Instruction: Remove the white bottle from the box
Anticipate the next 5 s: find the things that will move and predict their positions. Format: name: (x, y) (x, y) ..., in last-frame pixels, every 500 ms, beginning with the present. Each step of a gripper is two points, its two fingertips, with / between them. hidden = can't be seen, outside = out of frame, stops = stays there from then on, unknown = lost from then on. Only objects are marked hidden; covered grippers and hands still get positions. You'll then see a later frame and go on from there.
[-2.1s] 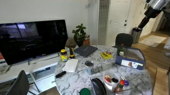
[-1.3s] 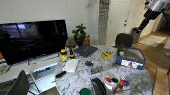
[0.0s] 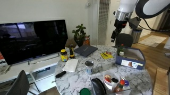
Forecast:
white bottle: (121, 56) (121, 56) (121, 56) (121, 56) (121, 56) (121, 56) (121, 56) (121, 56) (122, 56) (123, 51) (118, 50)
gripper: (117, 37)/(113, 42) (118, 41)/(111, 45) (117, 47)/(111, 48) (117, 48)/(110, 48) (128, 49)/(121, 50) (128, 53)/(122, 54) (125, 53)/(119, 53) (125, 54)/(119, 54) (124, 55)/(120, 55) (126, 51)/(123, 51) (122, 43)/(119, 43)

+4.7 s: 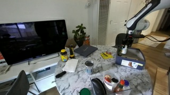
white bottle: (124, 49) (114, 50) (104, 51) (102, 54) (97, 53) (94, 54) (91, 54) (89, 55) (89, 54) stops
gripper: (127, 48)/(124, 48) (116, 43)/(114, 44) (107, 48)/(105, 50) (104, 51)/(102, 53) (99, 50)/(97, 52) (95, 52)/(92, 54) (93, 52)/(90, 54) (91, 53)/(88, 55) (91, 52)/(88, 53) stops

